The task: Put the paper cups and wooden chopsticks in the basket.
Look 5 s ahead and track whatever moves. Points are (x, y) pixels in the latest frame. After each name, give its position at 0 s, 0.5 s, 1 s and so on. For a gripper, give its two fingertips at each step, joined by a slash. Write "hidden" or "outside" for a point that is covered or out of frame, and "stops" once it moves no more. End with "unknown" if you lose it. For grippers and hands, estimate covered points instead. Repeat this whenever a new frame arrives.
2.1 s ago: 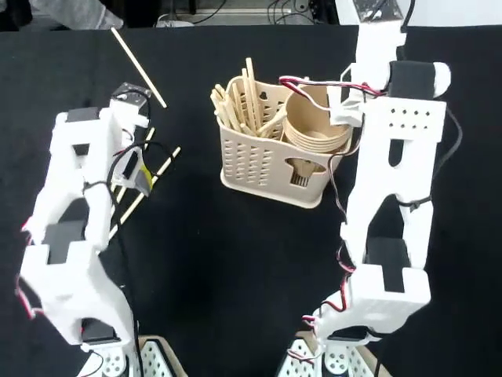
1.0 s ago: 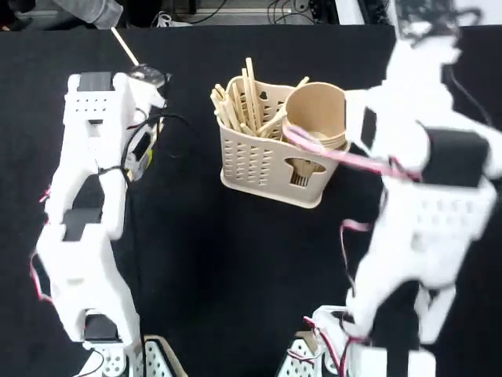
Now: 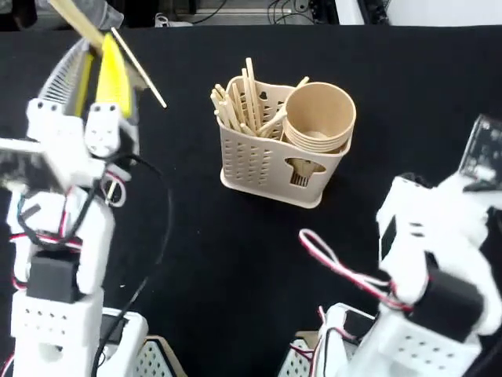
wooden chopstick: (96, 38) (173, 38) (205, 56) (232, 101) (241, 127) stops
wooden chopstick: (93, 39) (171, 40) (202, 58) (228, 103) (236, 129) stops
wooden chopstick: hidden hidden hidden hidden hidden (110, 198) (110, 198) (114, 196) (100, 151) (119, 69) (162, 57)
left gripper: (89, 36)/(109, 34) (168, 38)/(188, 37) (195, 49)/(213, 49) (207, 63)/(233, 63) (160, 58)/(196, 56) (80, 96)/(117, 96) (98, 160)/(129, 163) (119, 167)/(129, 170) (100, 140)/(111, 142) (104, 47)/(118, 44) (143, 38)/(158, 37)
right gripper: (406, 174)/(416, 175) (398, 175)/(405, 176) stops

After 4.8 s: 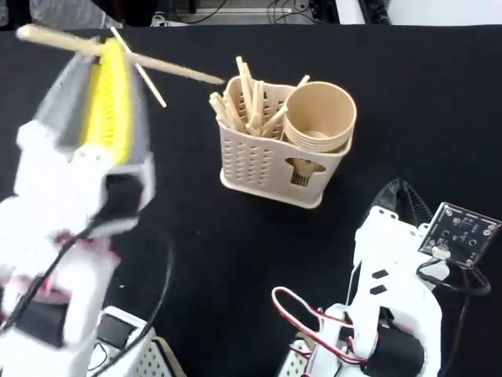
wooden chopstick: (121, 55) (224, 59) (239, 87) (251, 110) stops
wooden chopstick: (139, 68) (139, 68) (139, 68) (139, 68) (139, 68) (139, 68) hidden hidden hidden (154, 201) (154, 201)
left gripper: (99, 37)/(113, 38) (210, 38)/(224, 36) (132, 35)/(159, 28) (75, 39)/(112, 27) (107, 66)/(140, 56) (133, 89)/(162, 81) (135, 95)/(153, 91) (136, 106)/(145, 106) (131, 156)/(140, 156) (126, 204)/(152, 207) (140, 179)/(176, 182)

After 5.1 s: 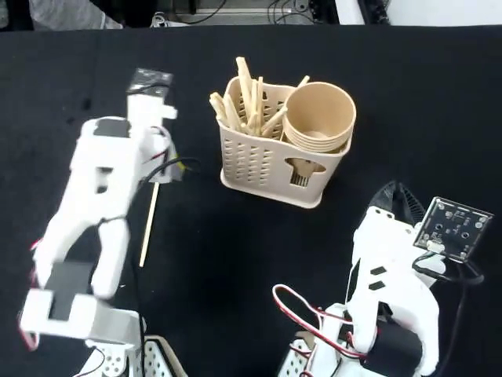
wooden chopstick: (154, 201) (154, 201) (150, 203) (121, 123) (143, 22) (238, 57) (245, 130) (242, 125) stops
left gripper: (145, 166)/(182, 169) (149, 173)/(183, 176) (152, 174)/(162, 177) (118, 107)/(130, 108) (127, 6)/(144, 5) (227, 46)/(240, 45) (232, 106)/(267, 110) (130, 161)/(164, 159) (110, 202)/(139, 197) (111, 220)/(134, 220) (112, 232)/(130, 233)
right gripper: (393, 181)/(399, 182) (393, 181)/(399, 182) (393, 181)/(399, 182) (393, 181)/(399, 182) (393, 181)/(399, 182) (393, 181)/(399, 182) (391, 182)/(398, 183) (389, 190)/(395, 191) (353, 208)/(360, 208) (337, 228)/(344, 227) (330, 239)/(337, 238)

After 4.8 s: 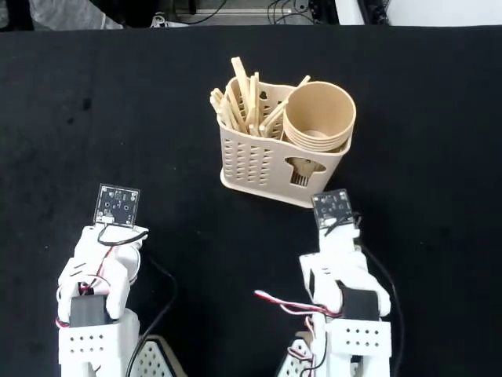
left gripper: (112, 232)/(130, 233) (112, 232)/(130, 233) (118, 250)/(126, 251) stops

